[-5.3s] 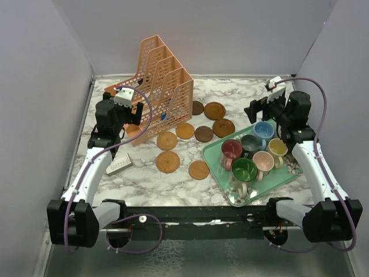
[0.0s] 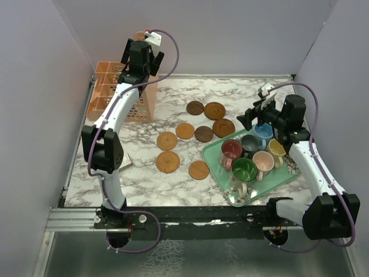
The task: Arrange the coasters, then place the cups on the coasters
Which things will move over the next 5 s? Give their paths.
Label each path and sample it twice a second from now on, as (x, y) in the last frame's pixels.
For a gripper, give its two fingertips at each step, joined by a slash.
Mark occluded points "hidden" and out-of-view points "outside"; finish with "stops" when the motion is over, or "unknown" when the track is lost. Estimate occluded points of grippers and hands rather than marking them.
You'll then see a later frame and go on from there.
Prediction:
small white box: (119, 164) (117, 162) (115, 160) (112, 158) (110, 156) (108, 153) (106, 151) (104, 149) (102, 147) stops
robot's left gripper: (129, 55)/(149, 63) (131, 85)/(152, 98) (145, 131)/(158, 147) (127, 151)/(136, 169) (117, 154)/(124, 166) (103, 147)/(112, 152) (102, 141)/(113, 144) (96, 132)/(114, 137) (131, 123)/(145, 134) (179, 134)/(184, 148) (187, 135)/(192, 148)
robot's right gripper: (238, 116)/(254, 103) (237, 118)/(253, 105) (234, 120)/(249, 106) (233, 124)/(246, 110) (230, 127)/(243, 113) (230, 127)/(243, 113) (230, 128)/(242, 114) (229, 129)/(241, 115) (233, 124)/(247, 111) (279, 120)/(301, 117) (304, 137)/(327, 137)

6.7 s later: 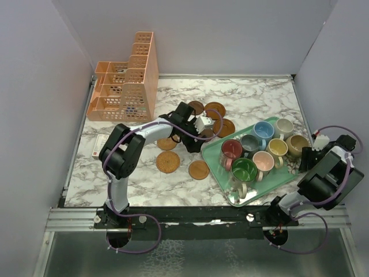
green tray: (257, 160) (256, 158) (252, 149) (252, 140) (255, 140) (256, 142) (255, 142) (255, 142) (256, 142) (263, 141) (265, 141)
mug with red interior: (231, 153) (231, 152) (230, 147) (233, 143) (245, 150) (252, 156) (253, 156) (253, 156) (253, 156) (259, 156) (261, 155)
mug with green interior: (243, 174) (244, 173) (248, 164) (254, 155) (267, 155) (276, 155) (276, 156) (276, 156) (277, 156) (283, 155) (285, 154)
pink mug: (262, 163) (262, 161) (261, 149) (263, 138) (267, 136) (269, 136) (269, 136) (269, 136) (269, 136) (274, 135) (276, 134)
dark gray mug: (249, 145) (248, 144) (244, 135) (243, 128) (246, 132) (247, 137) (247, 138) (247, 138) (247, 138) (252, 137) (254, 137)
blue mug: (262, 133) (261, 131) (252, 120) (246, 112) (242, 116) (239, 121) (238, 122) (238, 122) (238, 122) (243, 121) (245, 120)
yellow mug: (277, 150) (276, 147) (270, 133) (266, 120) (263, 118) (261, 118) (260, 118) (260, 118) (260, 118) (265, 118) (267, 117)
off-white mug: (283, 128) (280, 124) (268, 111) (258, 100) (248, 101) (239, 103) (238, 104) (238, 104) (238, 104) (242, 103) (244, 103)
tan mug: (297, 145) (296, 140) (286, 123) (278, 108) (269, 103) (260, 101) (259, 102) (259, 102) (259, 102) (263, 101) (265, 100)
brown rimmed wooden coaster: (214, 111) (214, 110) (213, 104) (212, 101) stops
brown rimmed wooden coaster: (224, 128) (223, 126) (217, 121) (213, 118) (212, 118) (210, 118) stops
robot's left gripper: (195, 139)/(200, 151) (197, 144)/(201, 154) (197, 146)/(201, 155) (206, 150)/(209, 159) (216, 157)/(219, 167) (224, 164)/(225, 177) (210, 139)/(212, 154) (211, 136)/(214, 148) (220, 136)/(222, 148) (225, 133)/(227, 143) (227, 131)/(229, 142)
robot's right gripper: (299, 169)/(311, 170) (301, 162)/(310, 164) (295, 140)/(302, 141) (287, 121)/(294, 121) (282, 112)/(289, 111) (267, 107)/(274, 104) (271, 105)/(282, 101) (277, 113)/(288, 110) (279, 116)/(291, 114) stops

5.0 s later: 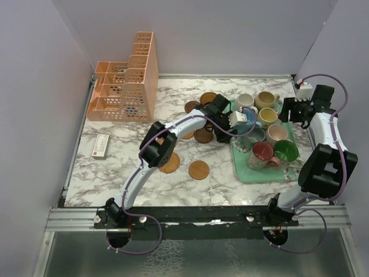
brown rimmed wooden coaster: (210, 100) (210, 100) (210, 100) (210, 100) (210, 100) (210, 100) (210, 100) (210, 100) (209, 101) (198, 103) (183, 105)
dark walnut coaster: (193, 108) (193, 108) (193, 108) (191, 114) (188, 122) (184, 132) stops
light wooden coaster: (185, 130) (185, 130) (185, 130) (184, 134) (183, 138) (182, 149) stops
robot's left gripper: (226, 131)/(229, 142) (213, 103)/(219, 114) (193, 99)/(200, 104) (189, 103)/(196, 107) (179, 120)/(186, 125) (183, 120)/(189, 126) (200, 95)/(210, 104) (200, 94)/(211, 102) (198, 93)/(208, 100) (182, 97)/(191, 103) (169, 99)/(179, 104)
robot's right gripper: (279, 117)/(292, 116) (276, 113)/(288, 111) (273, 114)/(284, 112) (273, 114)/(284, 112) (273, 114)/(284, 112) (272, 115)/(283, 113) (271, 116)/(282, 114) stops

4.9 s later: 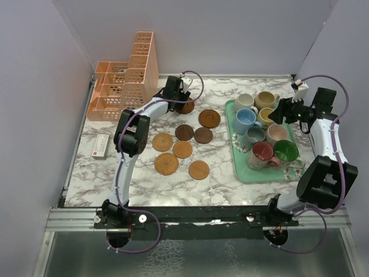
brown rimmed wooden coaster: (209, 118) (209, 118) (209, 119) (209, 119) (209, 119) (207, 115) (201, 105) stops
robot's left gripper: (170, 99)/(180, 104) (165, 99)/(175, 104) (182, 93)/(194, 102) (206, 101)/(216, 112) (203, 106)/(212, 117) (199, 104)/(208, 114) (189, 93)/(199, 101) (189, 94)/(199, 102) (190, 98)/(200, 106) (189, 99)/(200, 108) (191, 90)/(203, 99)

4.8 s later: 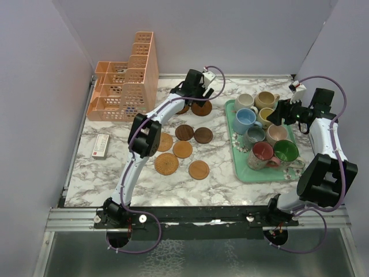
dark walnut coaster: (184, 132) (184, 132) (184, 132) (184, 132) (179, 128) (177, 125) stops
robot's left gripper: (191, 91)/(203, 100) (185, 106)/(196, 116) (180, 126)/(191, 138) (183, 128)/(193, 140) (176, 123)/(185, 133) (175, 120)/(185, 129) (179, 119)/(188, 128) (180, 119)/(189, 128) (180, 119)/(189, 128) (189, 118)/(199, 130) (201, 127)/(209, 141)

